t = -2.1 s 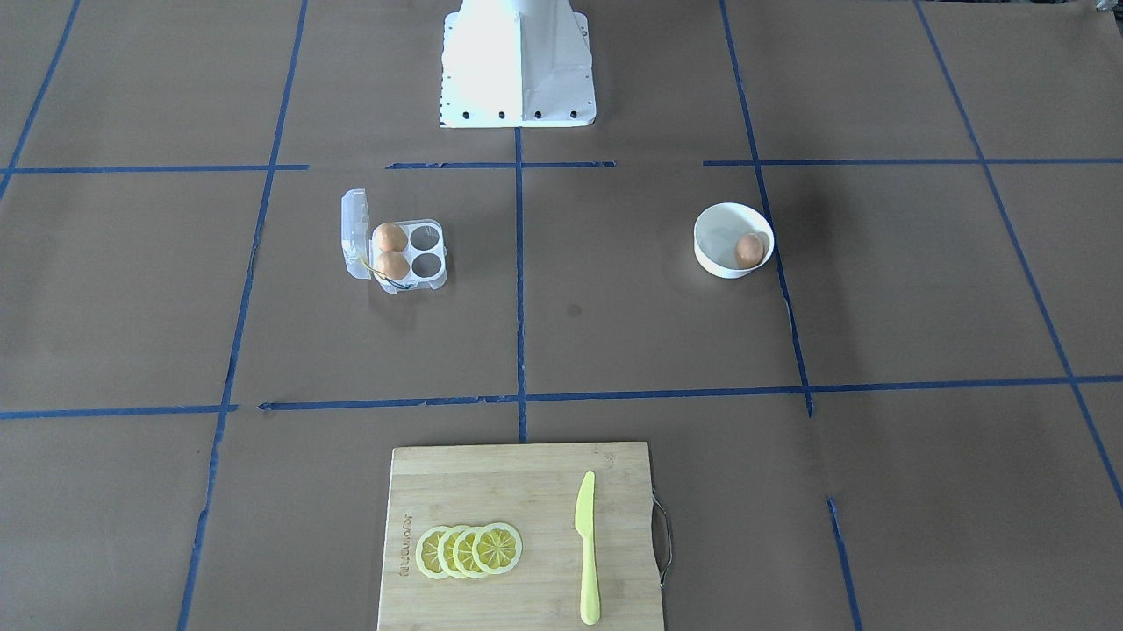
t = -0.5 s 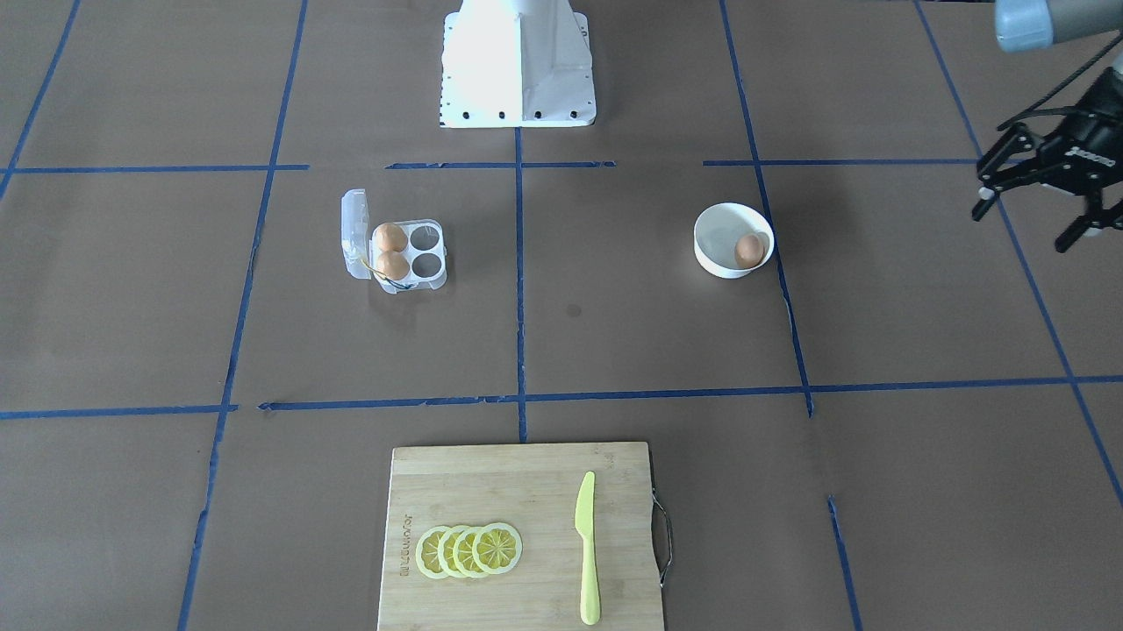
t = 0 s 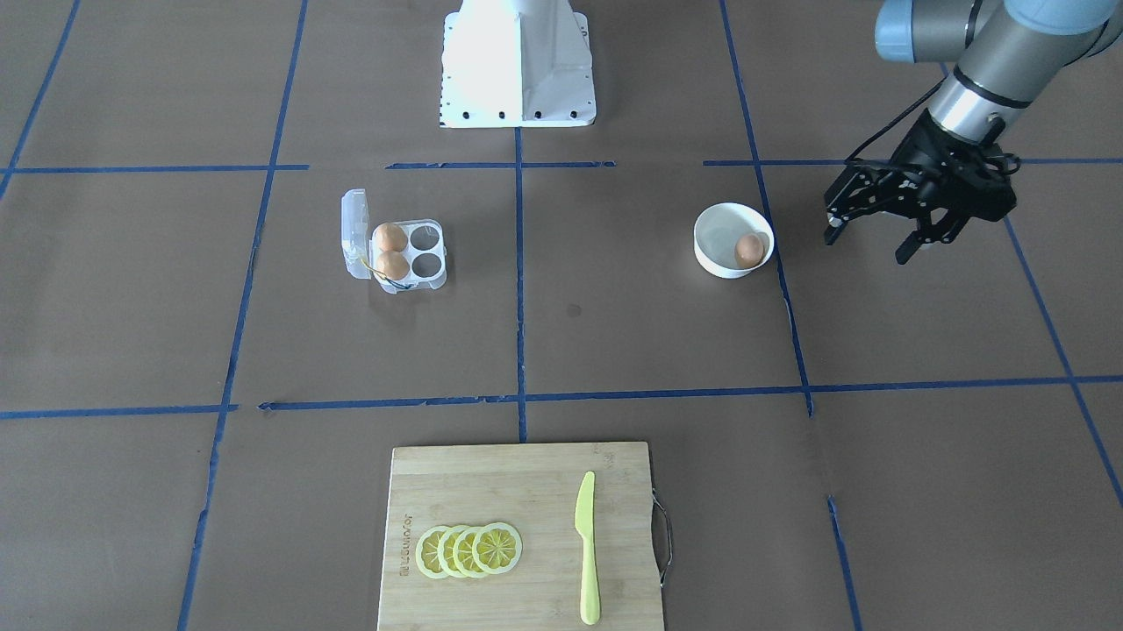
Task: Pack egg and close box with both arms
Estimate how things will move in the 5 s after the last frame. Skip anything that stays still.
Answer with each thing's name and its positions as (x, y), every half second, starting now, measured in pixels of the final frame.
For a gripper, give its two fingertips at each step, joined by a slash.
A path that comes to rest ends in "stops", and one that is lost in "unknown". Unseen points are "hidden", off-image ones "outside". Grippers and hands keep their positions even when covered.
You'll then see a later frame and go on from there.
robot's left gripper: (900, 258)/(834, 240) (789, 253)/(731, 234) (778, 250)/(721, 245) (766, 228)/(713, 233) (761, 236)/(718, 240) (766, 244)/(724, 250) (765, 245)/(723, 250) (759, 247)/(719, 252) (753, 249)/(717, 254) (749, 250)/(720, 254) (749, 242)/(720, 245)

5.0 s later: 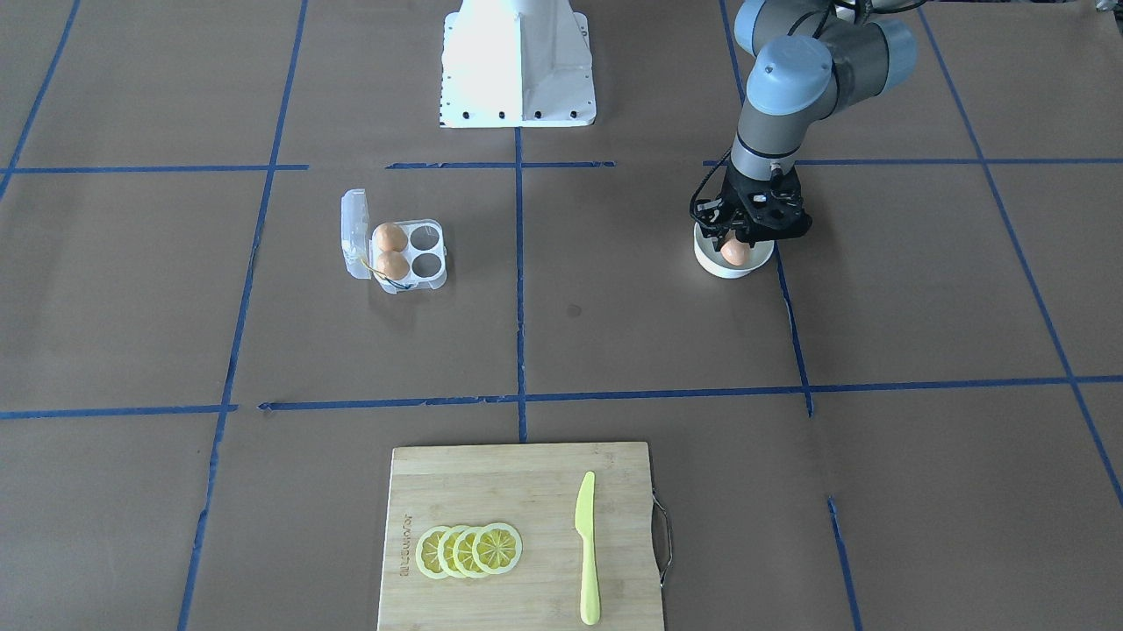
brown egg: (735, 251) (692, 239) (649, 228) (587, 231) (510, 248) (461, 250) (431, 243) (421, 239) stops
robot's left gripper: (748, 243)/(720, 246) (753, 220)/(724, 223) (689, 214)/(658, 213) (587, 233)/(557, 223) (517, 255)/(486, 244) (457, 262)/(428, 249) (441, 252)/(413, 238) (429, 246)/(401, 232) (441, 246)/(385, 216) (480, 264)/(420, 235) (589, 263)/(524, 237)

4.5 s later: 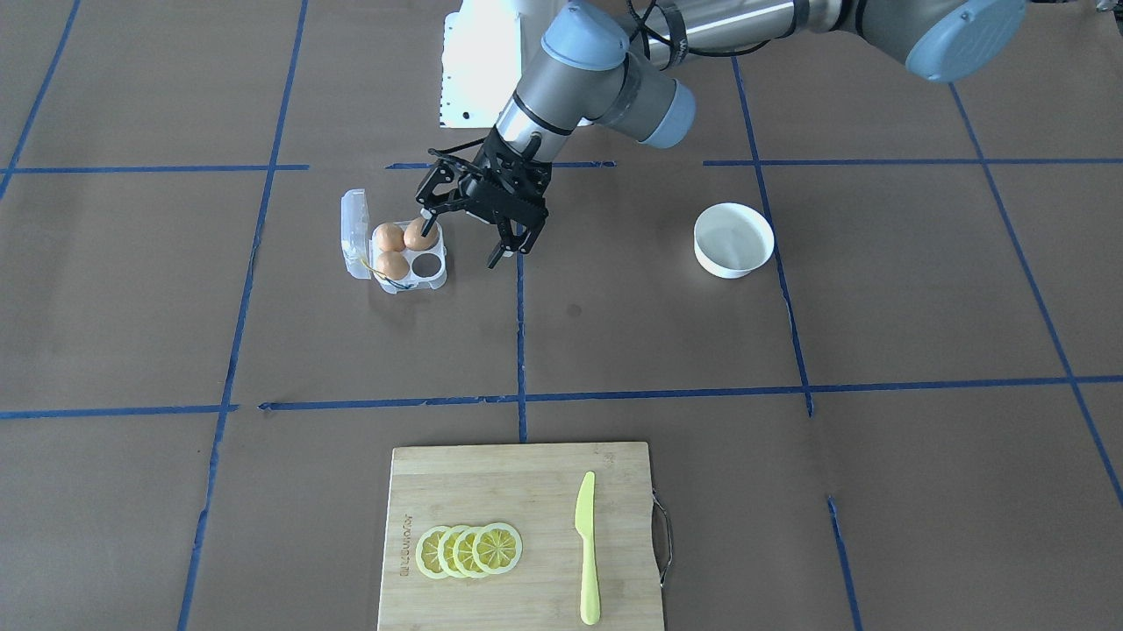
robot's left gripper: (487, 264)/(427, 235) (598, 263)/(533, 237) (788, 260)/(712, 236) (976, 264)/(887, 240) (1027, 265)/(933, 241) (1072, 259)/(974, 237) (1077, 261)/(981, 238) (1094, 259)/(1005, 239) outside outside outside
robot's right gripper: outside outside (95, 256)/(60, 262) (250, 242)/(250, 242) (321, 224)/(321, 224) (409, 215)/(409, 215) (475, 200)/(474, 201) (465, 212)/(419, 230) (339, 275)/(270, 293) (82, 299)/outside outside

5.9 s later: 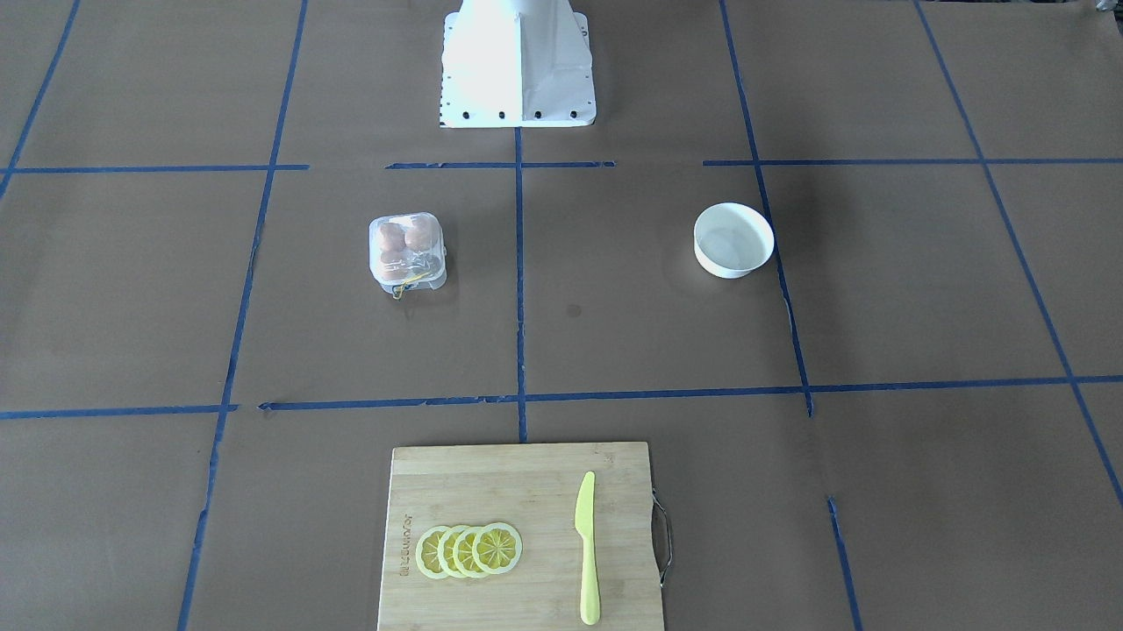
robot's left gripper: outside outside/(1106, 220) outside outside outside outside outside outside outside outside outside

